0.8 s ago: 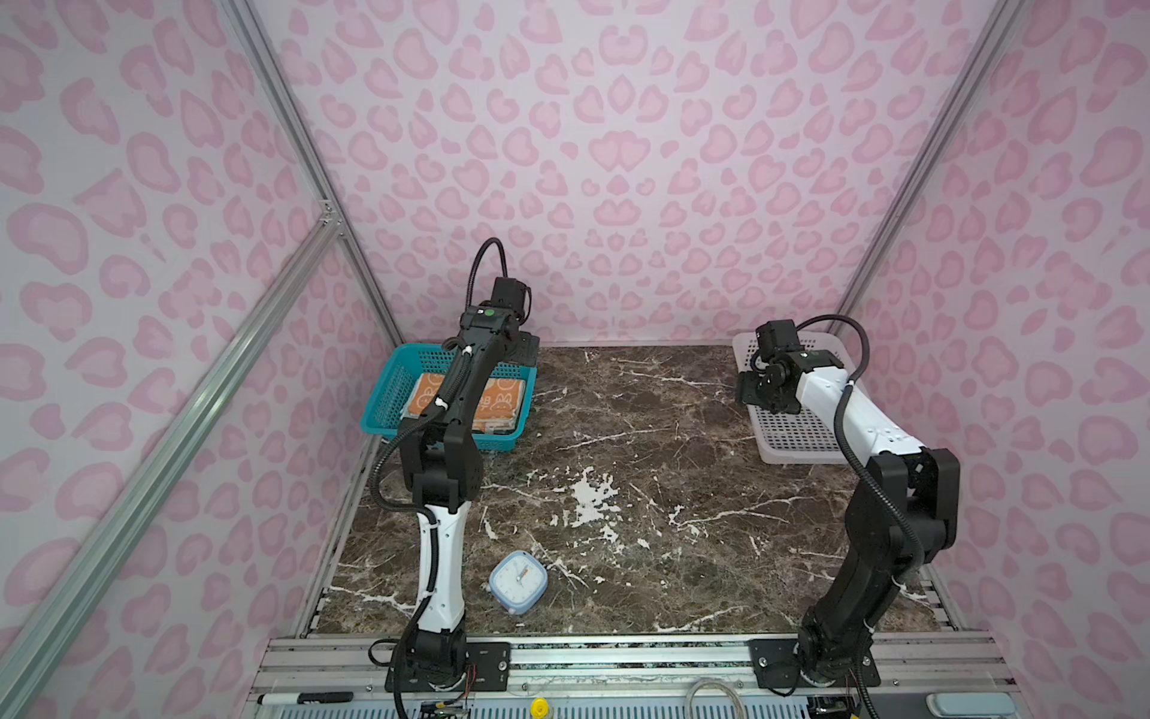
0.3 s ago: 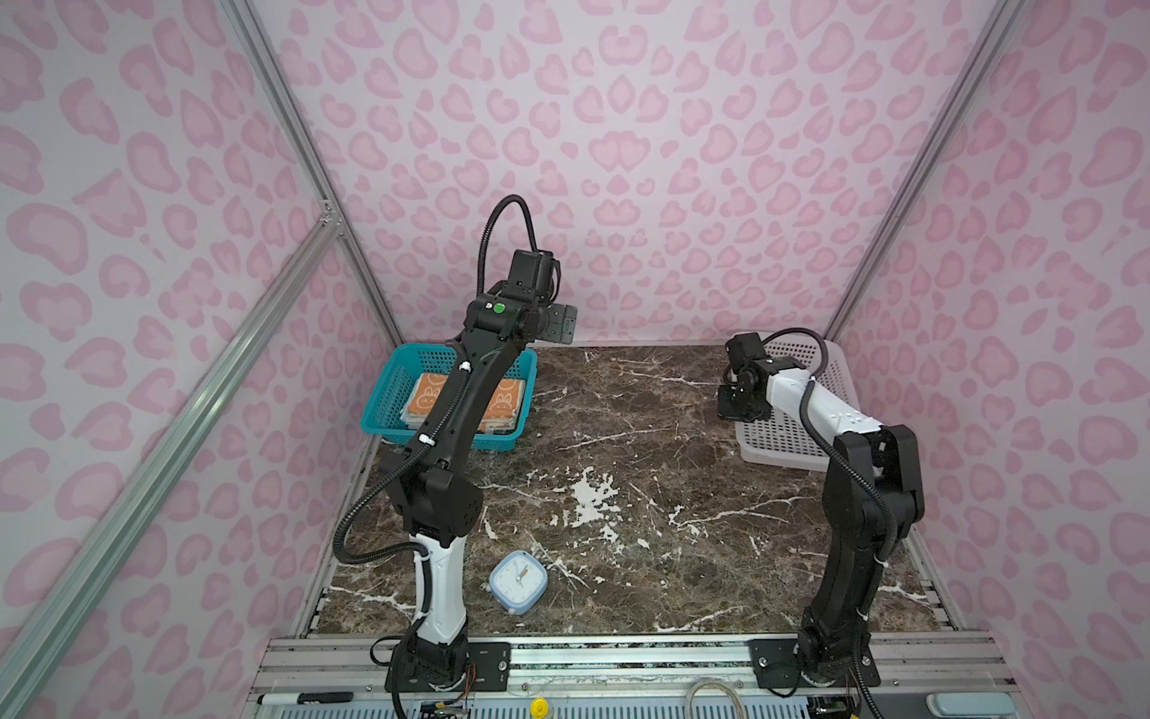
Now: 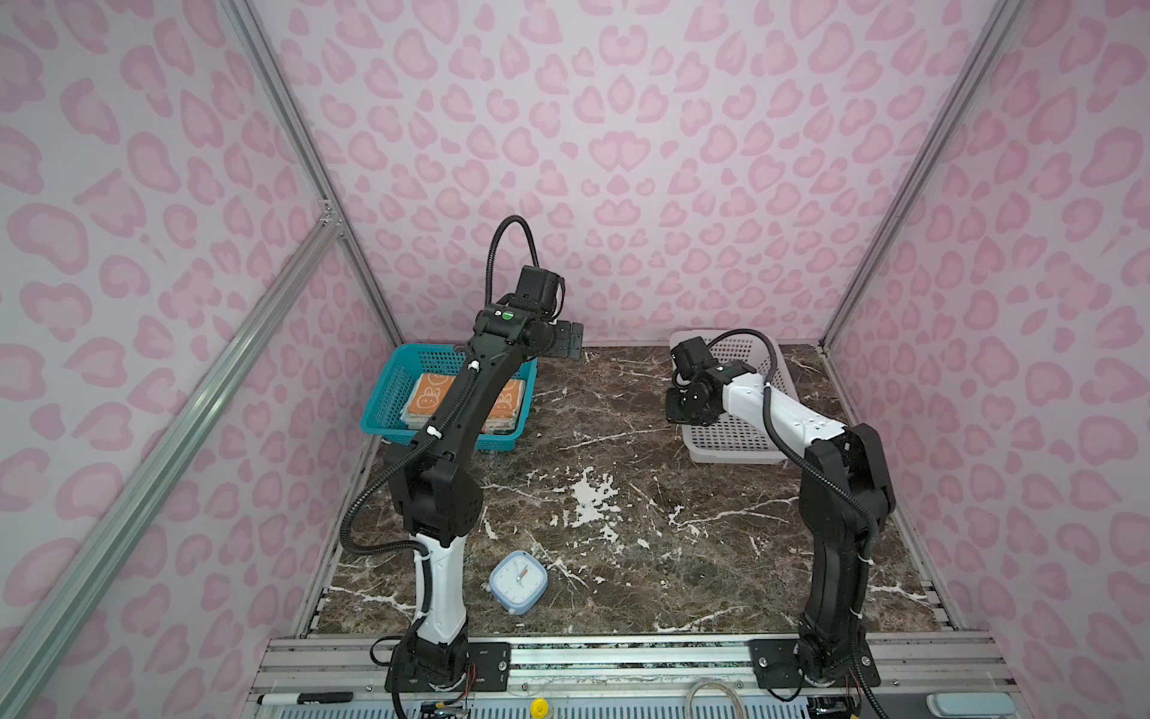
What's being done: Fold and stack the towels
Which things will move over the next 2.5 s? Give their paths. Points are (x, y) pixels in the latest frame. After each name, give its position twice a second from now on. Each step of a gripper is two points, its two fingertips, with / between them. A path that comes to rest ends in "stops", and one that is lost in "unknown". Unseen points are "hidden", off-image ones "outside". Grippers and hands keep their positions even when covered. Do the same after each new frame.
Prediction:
white perforated plastic basket: (735, 399) (685, 397) stops
robot's left gripper: (531, 338)/(575, 342) (522, 355)/(566, 352) (486, 385)/(533, 383) (433, 444)/(482, 435) (427, 461)/(473, 450) (435, 447)/(479, 441)
robot's right gripper: (676, 416)/(680, 417) (624, 417)/(633, 418) (682, 385)/(728, 389) (769, 441)/(818, 451) stops

